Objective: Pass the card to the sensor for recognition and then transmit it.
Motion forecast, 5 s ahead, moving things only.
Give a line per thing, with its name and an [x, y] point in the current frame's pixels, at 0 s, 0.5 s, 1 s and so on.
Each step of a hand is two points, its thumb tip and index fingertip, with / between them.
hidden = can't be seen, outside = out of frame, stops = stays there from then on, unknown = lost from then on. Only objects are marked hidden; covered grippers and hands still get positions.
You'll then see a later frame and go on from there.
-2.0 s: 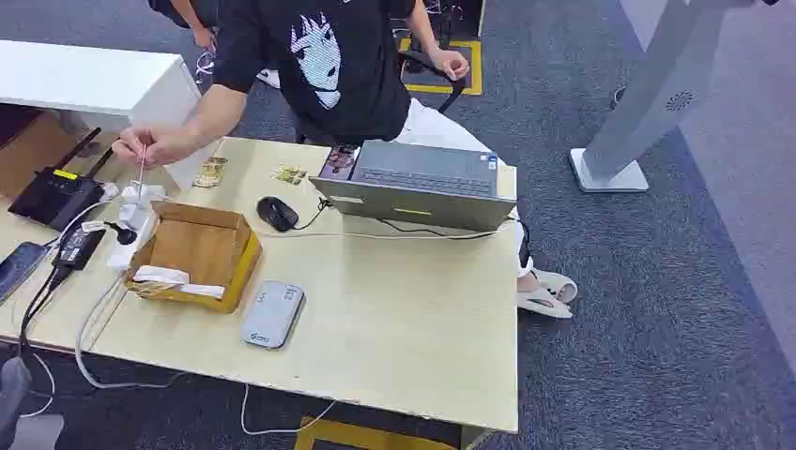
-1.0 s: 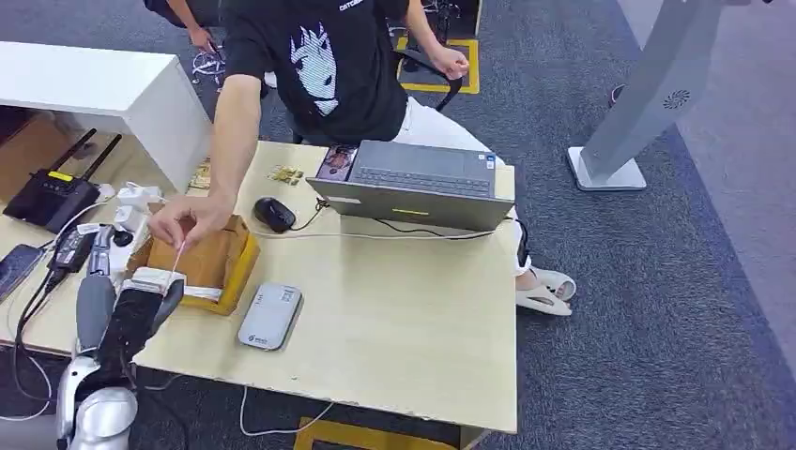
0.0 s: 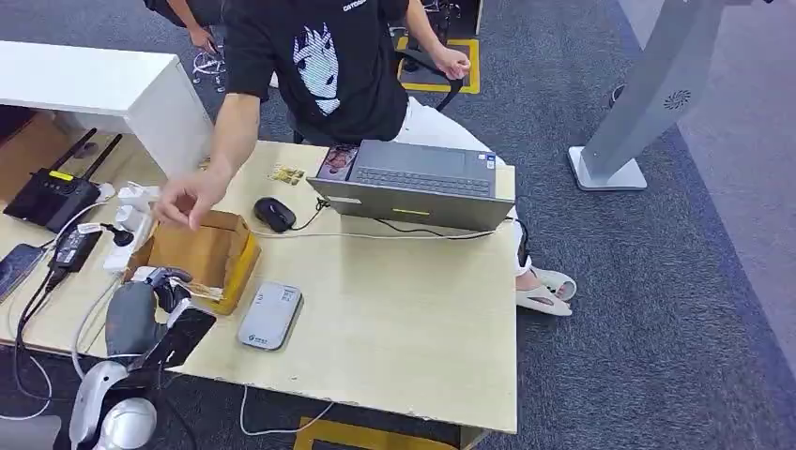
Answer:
gold card: [194, 288] [201, 296] [212, 300] [236, 295] [245, 290] [230, 295] [225, 304] [225, 308] [225, 310] [218, 312] [210, 314]
robot hand: [179, 291]/[187, 276] [182, 289]/[188, 279] [198, 293]/[204, 283] [223, 292]/[228, 281] [233, 287]/[240, 276] [221, 295]/[228, 285] [219, 307]/[227, 297] [221, 312]/[228, 303] [220, 314]/[228, 305] [208, 312]/[215, 303] [196, 310]/[203, 300]
human hand on the left: [194, 226]/[184, 224] [212, 163]/[201, 163] [210, 179]/[193, 181] [197, 200]/[177, 205] [204, 200]/[178, 203] [211, 275]/[195, 281] [214, 282]/[201, 287] [211, 286]/[201, 290] [211, 277]/[202, 280] [213, 227]/[206, 231] [215, 178]/[209, 181]

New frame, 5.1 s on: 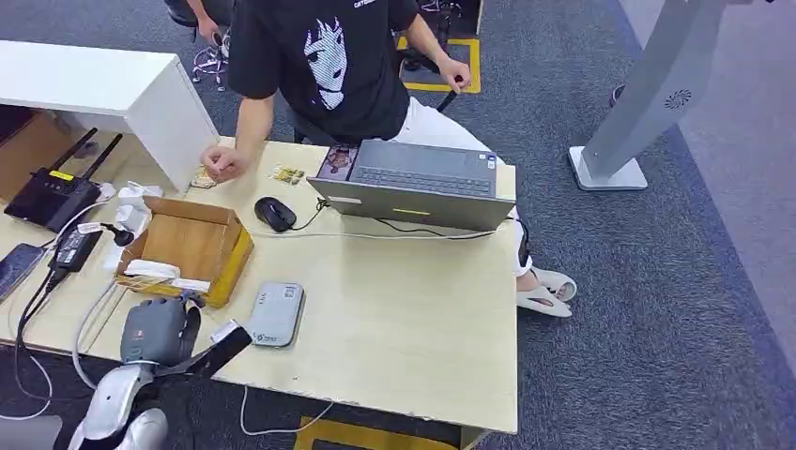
gold card: [209, 315] [180, 275] [150, 235] [159, 195] [287, 167] [285, 167] [286, 171] [288, 173] [286, 179] stops
robot hand: [194, 310]/[200, 300] [170, 280]/[163, 254] [147, 251]/[127, 208] [132, 231]/[96, 171] [153, 258]/[99, 180] [158, 319]/[121, 242] [121, 370]/[97, 292] outside outside [53, 323]/[27, 250] [100, 317]/[87, 242]
human hand on the left: [215, 168]/[210, 172] [184, 178]/[180, 187] [152, 189]/[149, 202] [158, 191]/[157, 207] [284, 165]/[288, 180] [284, 163]/[286, 177] [290, 167]/[291, 179] [289, 167]/[291, 179] [325, 162]/[325, 178] stops
human hand on the right: [456, 91]/[464, 85] [456, 92]/[464, 85] [456, 93]/[464, 86] [454, 93]/[462, 87] [443, 88]/[452, 85] [422, 75]/[435, 82] [411, 71]/[433, 81] stops
bystander's hand: [219, 36]/[215, 45] [209, 25]/[204, 33] [198, 14]/[192, 22] [190, 5]/[183, 12] outside outside outside outside outside outside outside

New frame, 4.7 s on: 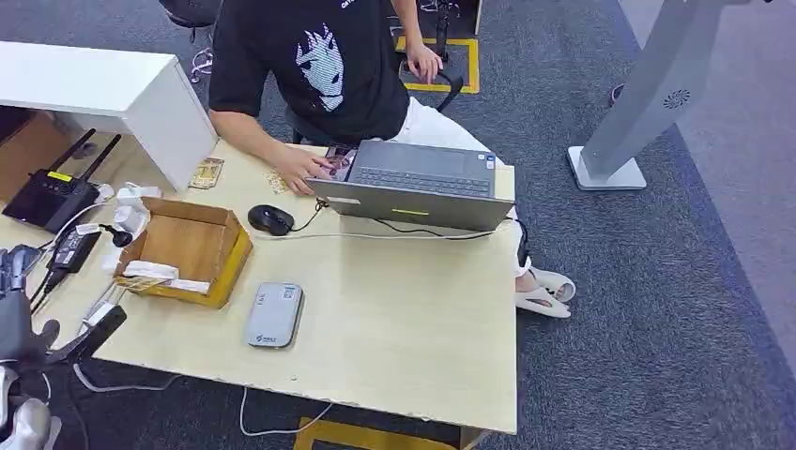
robot hand: [53, 323]/[27, 250] [132, 313]/[127, 237] [137, 317]/[136, 245] [121, 307]/[123, 236] [122, 302]/[124, 250] [123, 298]/[126, 264] [124, 293]/[127, 277] [114, 275]/[114, 259] [89, 237]/[83, 219] [72, 224]/[62, 203] [79, 235]/[52, 191]
human hand on the left: [330, 164]/[330, 179] [323, 164]/[322, 180] [216, 191]/[175, 193] [216, 206]/[197, 211] [216, 207]/[196, 212] [215, 208]/[196, 213] [214, 209]/[195, 214] [213, 208]/[194, 215] [160, 206]/[154, 221] [78, 204]/[91, 230] [122, 194]/[127, 214]

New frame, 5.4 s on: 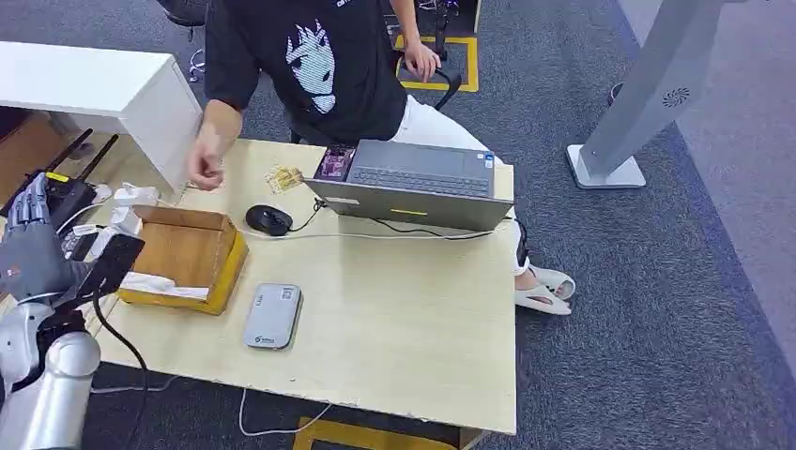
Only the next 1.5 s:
gold card: [285, 180] [287, 177] [266, 162] [228, 145]
gold card: [211, 165] [284, 175] [265, 160] [225, 143]
robot hand: [94, 259]/[42, 177] [98, 318]/[0, 305] outside outside
human hand on the left: [216, 172]/[210, 185] [286, 170]/[272, 185] [257, 151]/[249, 162] [204, 127]/[204, 137]

